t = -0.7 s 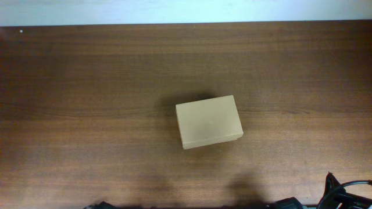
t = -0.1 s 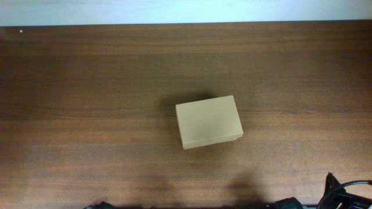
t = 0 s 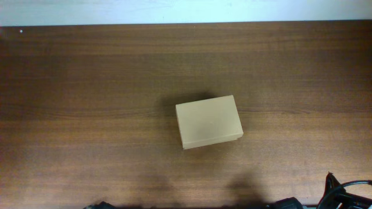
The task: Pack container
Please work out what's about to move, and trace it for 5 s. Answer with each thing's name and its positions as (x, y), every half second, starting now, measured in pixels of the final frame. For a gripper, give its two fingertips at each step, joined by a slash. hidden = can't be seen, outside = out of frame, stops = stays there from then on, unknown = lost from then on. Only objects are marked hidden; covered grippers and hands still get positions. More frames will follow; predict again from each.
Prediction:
robot's left gripper: outside outside outside outside outside outside outside outside outside outside/(0, 166) (67, 146)/(85, 126)
robot's right gripper: (330, 175)/outside (334, 166)/outside (336, 122)/outside (286, 120)/(317, 124) (273, 124)/(300, 129) stops

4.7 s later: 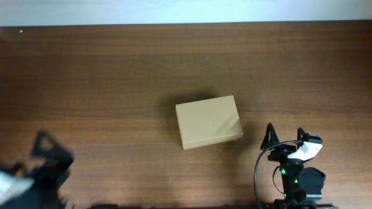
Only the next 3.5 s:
robot's left gripper: (23, 160)/(45, 130) (77, 150)/(95, 132) (83, 152)/(104, 135) stops

